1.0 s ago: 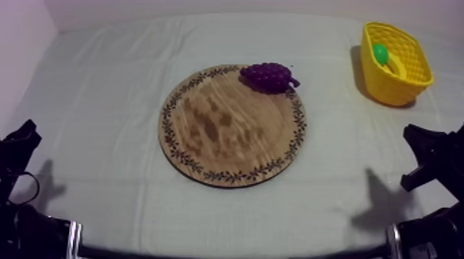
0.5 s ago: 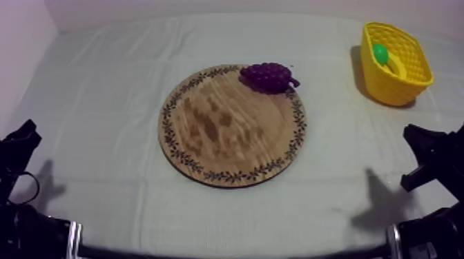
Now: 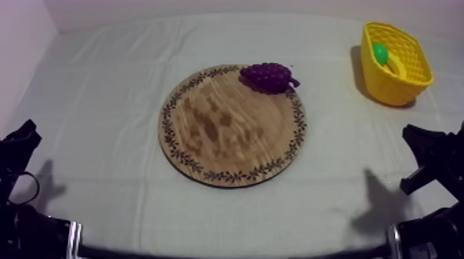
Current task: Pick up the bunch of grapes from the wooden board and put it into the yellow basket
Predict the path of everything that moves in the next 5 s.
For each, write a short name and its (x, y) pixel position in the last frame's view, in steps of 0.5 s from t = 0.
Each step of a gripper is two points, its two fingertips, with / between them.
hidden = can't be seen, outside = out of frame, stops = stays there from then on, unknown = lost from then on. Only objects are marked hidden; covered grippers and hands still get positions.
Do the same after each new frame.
purple bunch of grapes: (269, 77) (269, 77) (269, 77) (269, 77) (269, 77) (269, 77) (269, 77) (269, 78) (270, 74) (304, 38) (377, 14)
robot's right gripper: (410, 133)/(410, 133) (417, 127)/(417, 127) (415, 44)/(415, 44) (331, 9)/(332, 9) (274, 33)/(283, 26) (266, 61)/(293, 36) (267, 81)/(292, 56) (267, 92)/(290, 68) (273, 90)/(288, 73) (305, 60)/(322, 44) (380, 22)/(401, 17)

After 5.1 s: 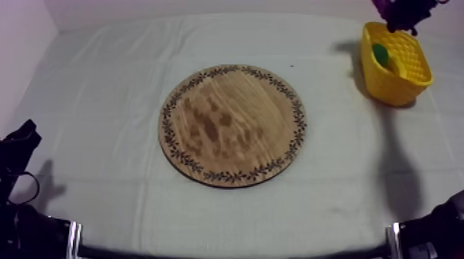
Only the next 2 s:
purple bunch of grapes: (392, 9) (389, 73) stops
robot's right gripper: (388, 28)/(409, 23) (388, 45)/(420, 40) (400, 30)/(424, 26) (419, 66)/(421, 65) (409, 136)/(409, 135)

